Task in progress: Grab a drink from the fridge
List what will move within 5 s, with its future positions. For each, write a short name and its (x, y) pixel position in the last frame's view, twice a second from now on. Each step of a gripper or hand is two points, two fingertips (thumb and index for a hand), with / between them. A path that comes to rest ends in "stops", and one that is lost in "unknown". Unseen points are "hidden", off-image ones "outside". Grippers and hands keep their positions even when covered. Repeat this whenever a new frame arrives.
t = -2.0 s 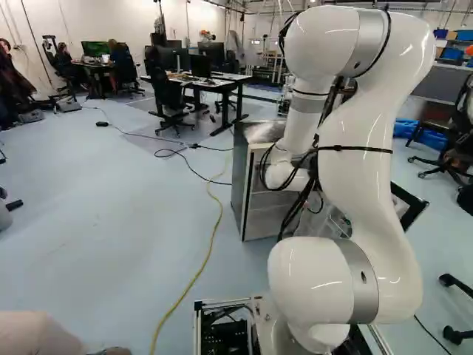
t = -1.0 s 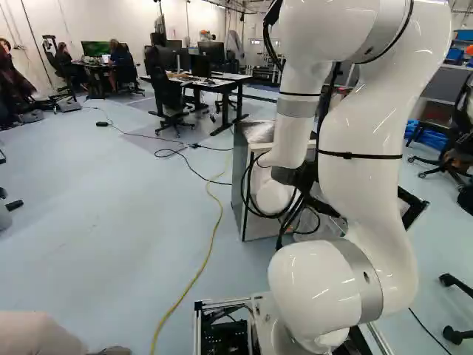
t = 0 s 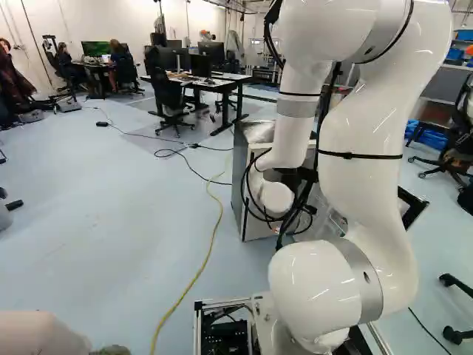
human hand on the left: outside outside outside outside outside (61, 338)/(75, 349) (64, 334)/(78, 344) (69, 326)/(83, 336) (58, 333)/(73, 341) (13, 350)/(26, 354) outside
human hand on the right: outside outside outside outside outside (66, 323)/(87, 324) (68, 319)/(89, 320) (72, 313)/(93, 313) (58, 321)/(81, 317) (10, 341)/(39, 337) (1, 334)/(10, 342)
robot's right gripper: (277, 196)/(307, 207) (282, 197)/(311, 210) (289, 197)/(317, 213) (295, 196)/(322, 215) (299, 195)/(325, 214) (299, 193)/(324, 213) (299, 188)/(323, 208) (302, 183)/(326, 203) (305, 179)/(328, 198) (310, 176)/(332, 196) (312, 175)/(335, 195)

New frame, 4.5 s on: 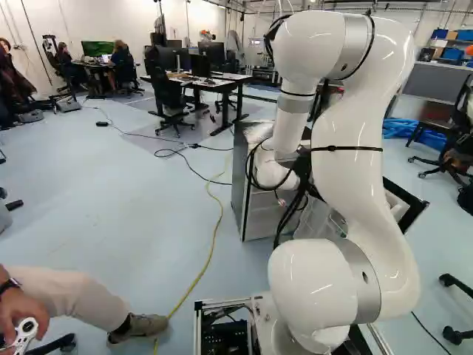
human hand on the right: (10, 341)/(39, 337) (1, 334)/(10, 342) outside outside outside outside outside outside outside outside outside
robot's right gripper: (310, 176)/(332, 196) (312, 175)/(335, 195) (315, 177)/(333, 193) (316, 177)/(333, 192) (316, 178)/(333, 192) (318, 179)/(332, 191) (319, 178)/(332, 190) (320, 177)/(333, 189) (321, 174)/(335, 186) (326, 173)/(340, 184) (331, 173)/(345, 184)

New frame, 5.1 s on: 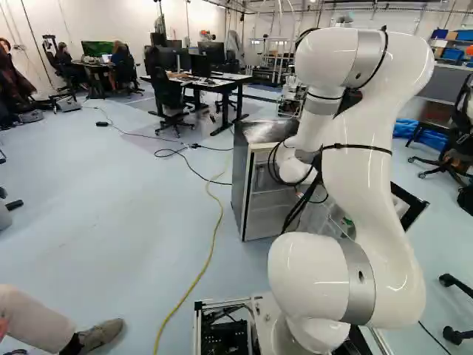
robot's right gripper: (331, 173)/(345, 184) (330, 172)/(344, 183) (331, 172)/(345, 183) (333, 172)/(347, 183) (335, 173)/(346, 182) (337, 175)/(344, 180) (338, 174)/(345, 180) stops

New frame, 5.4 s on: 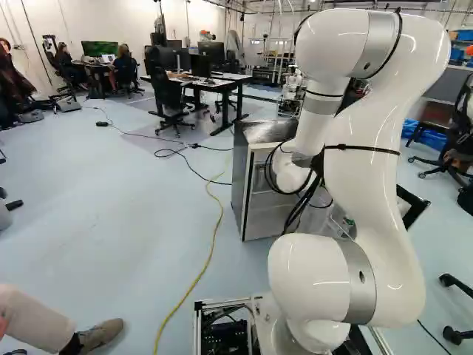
robot's right gripper: (338, 172)/(346, 177) (333, 173)/(342, 178) (325, 173)/(335, 178) (315, 174)/(324, 178) (308, 169)/(317, 173) (298, 163)/(308, 166) (286, 156)/(296, 158) (278, 153)/(288, 155) (275, 153)/(284, 154) (277, 147)/(286, 147) (284, 136)/(293, 136)

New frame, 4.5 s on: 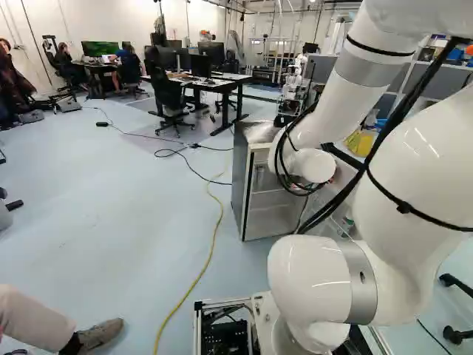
robot's right gripper: (277, 147)/(286, 147) (284, 136)/(293, 136) (288, 129)/(297, 130) (285, 125)/(293, 126) (281, 125)/(289, 125) (280, 126)/(287, 126) (276, 126)/(292, 127) (273, 129)/(300, 131) (276, 133)/(305, 135) (289, 131)/(319, 134) (303, 135)/(335, 141)

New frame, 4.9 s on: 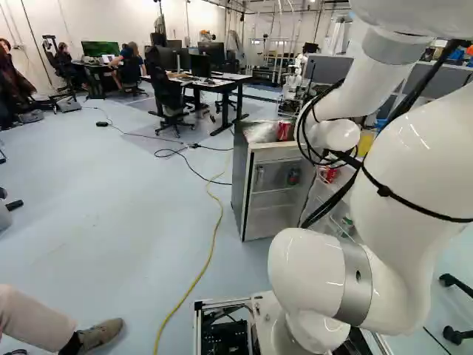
robot's right gripper: (300, 134)/(332, 139) (314, 138)/(346, 148) (326, 141)/(358, 154) (338, 141)/(371, 156) (351, 142)/(385, 158) (366, 145)/(401, 162) (377, 152)/(412, 171) (374, 161)/(408, 179) (370, 161)/(402, 179) (366, 159)/(397, 176) (367, 158)/(397, 174)

